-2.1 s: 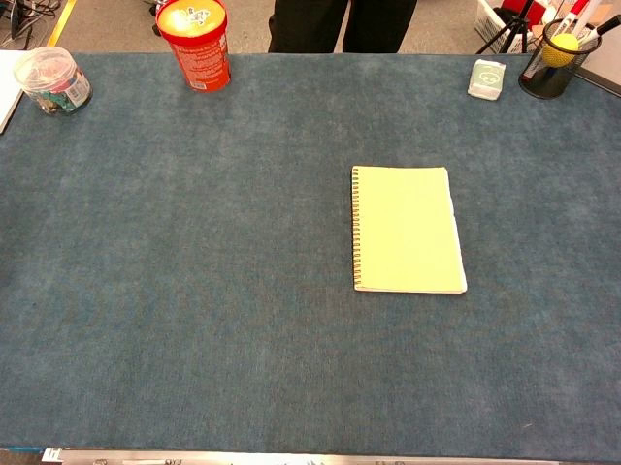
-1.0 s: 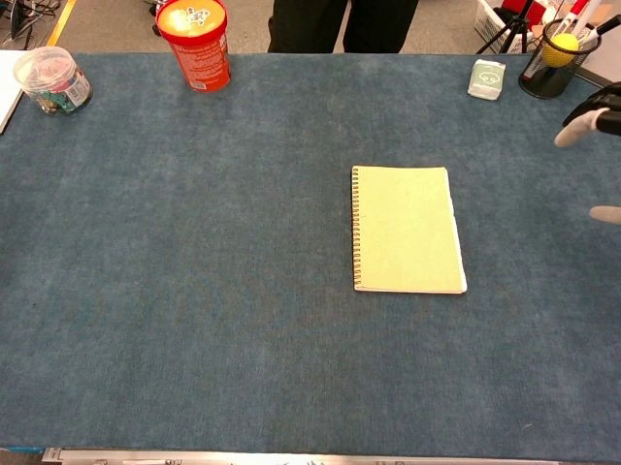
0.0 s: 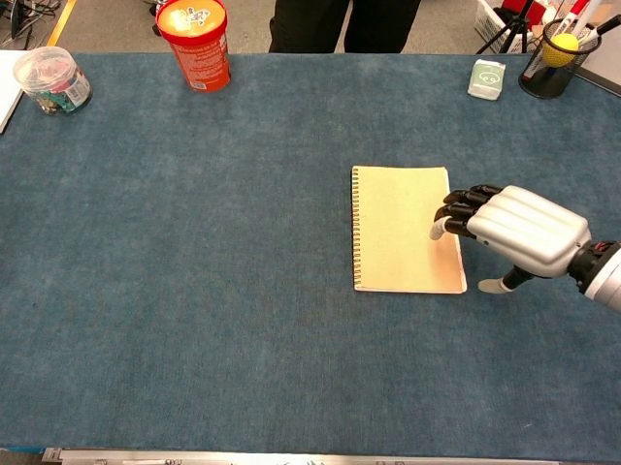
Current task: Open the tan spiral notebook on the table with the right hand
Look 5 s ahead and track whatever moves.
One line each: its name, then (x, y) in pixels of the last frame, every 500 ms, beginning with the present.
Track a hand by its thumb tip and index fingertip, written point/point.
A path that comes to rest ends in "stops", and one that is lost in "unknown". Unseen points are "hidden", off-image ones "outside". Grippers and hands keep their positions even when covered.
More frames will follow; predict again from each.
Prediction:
tan spiral notebook: (407, 230) (407, 230) (406, 229) (404, 227) (397, 223) (394, 222) (401, 220) (395, 216) (354, 213) (337, 208) (366, 205)
white five-fingered robot hand: (480, 286)/(433, 236) (471, 283)/(424, 238) (467, 276)/(419, 228) (464, 267)/(416, 218) (454, 261)/(418, 229) (447, 253)/(425, 239) (451, 236)/(437, 229) (430, 216)/(419, 211) (360, 209)/(352, 205) (339, 201)/(330, 197) (381, 196)/(370, 194)

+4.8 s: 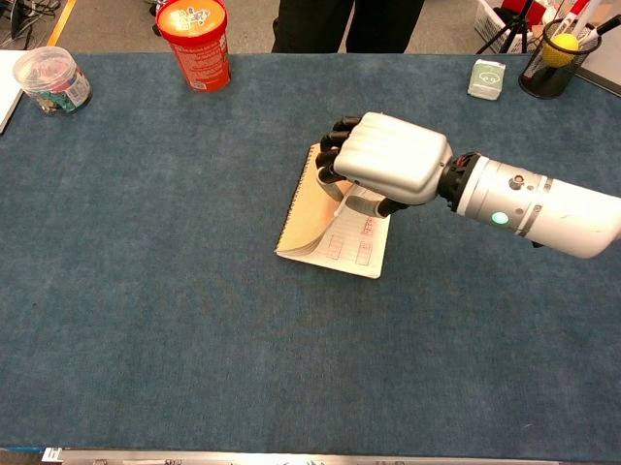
tan spiral notebook: (340, 208) (407, 200) (369, 207) (351, 205) (336, 205) (329, 213) stops
white five-fingered robot hand: (348, 201)/(340, 199) (429, 188)/(416, 187) (339, 203)/(324, 201) (294, 202)/(278, 199) (259, 200)/(243, 199) (261, 191)/(193, 146) (301, 168)/(222, 104) (380, 157)/(308, 84) (481, 171)/(419, 92) (518, 183)/(460, 101) outside

